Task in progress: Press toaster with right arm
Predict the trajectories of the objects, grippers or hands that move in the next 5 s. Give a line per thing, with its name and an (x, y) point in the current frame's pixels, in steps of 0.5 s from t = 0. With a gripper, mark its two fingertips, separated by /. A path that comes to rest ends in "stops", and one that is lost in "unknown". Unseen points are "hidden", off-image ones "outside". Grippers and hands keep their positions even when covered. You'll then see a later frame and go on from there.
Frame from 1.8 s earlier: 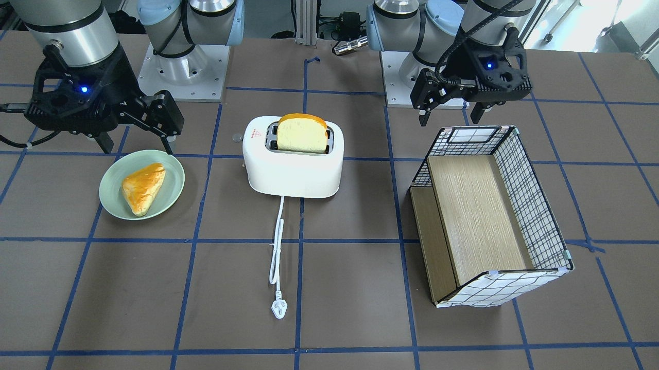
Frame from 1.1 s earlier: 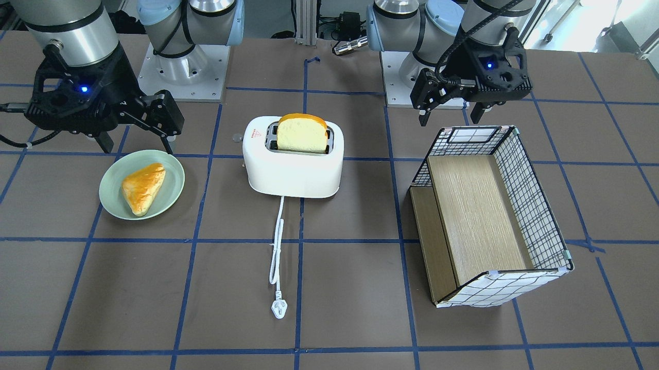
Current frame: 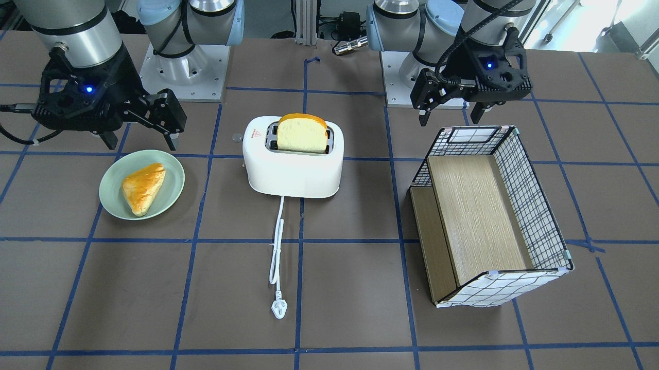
robot's right gripper: (174, 146)/(118, 145) (182, 128)/(131, 125) (189, 132)/(144, 130) (201, 135)/(166, 134) (215, 129)/(214, 130) (224, 133)/(224, 133) (231, 135)/(230, 135) (235, 136)/(235, 136) stops

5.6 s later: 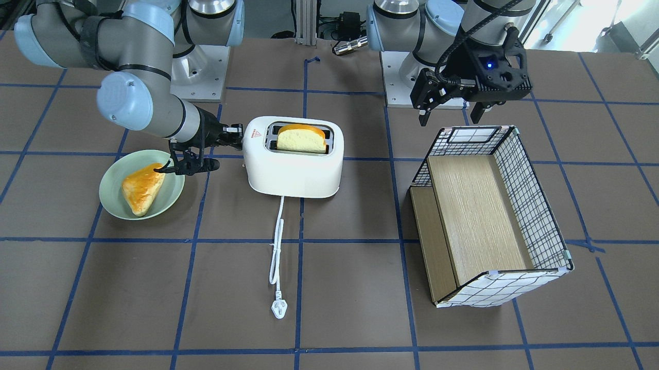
robot's right gripper: (239, 143)/(239, 143) (240, 147)/(240, 147) (240, 150)/(240, 150) (233, 151)/(232, 151) (199, 140)/(198, 140) (164, 148)/(126, 147) (155, 165)/(94, 165) (152, 165)/(88, 170) (143, 162)/(80, 166) (145, 155)/(86, 155) (146, 158)/(86, 158)

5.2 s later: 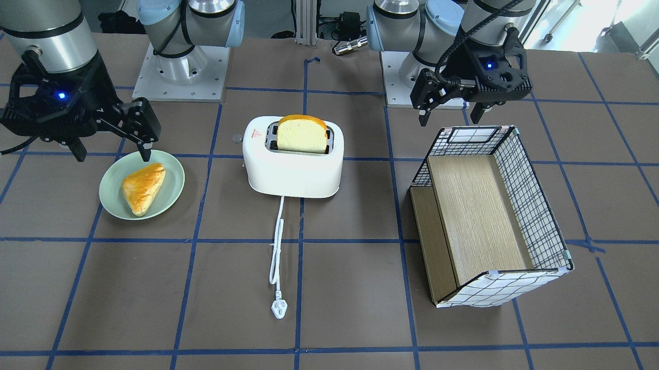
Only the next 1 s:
robot's right gripper: (146, 158)/(87, 158) (148, 155)/(88, 156) (160, 154)/(102, 157)

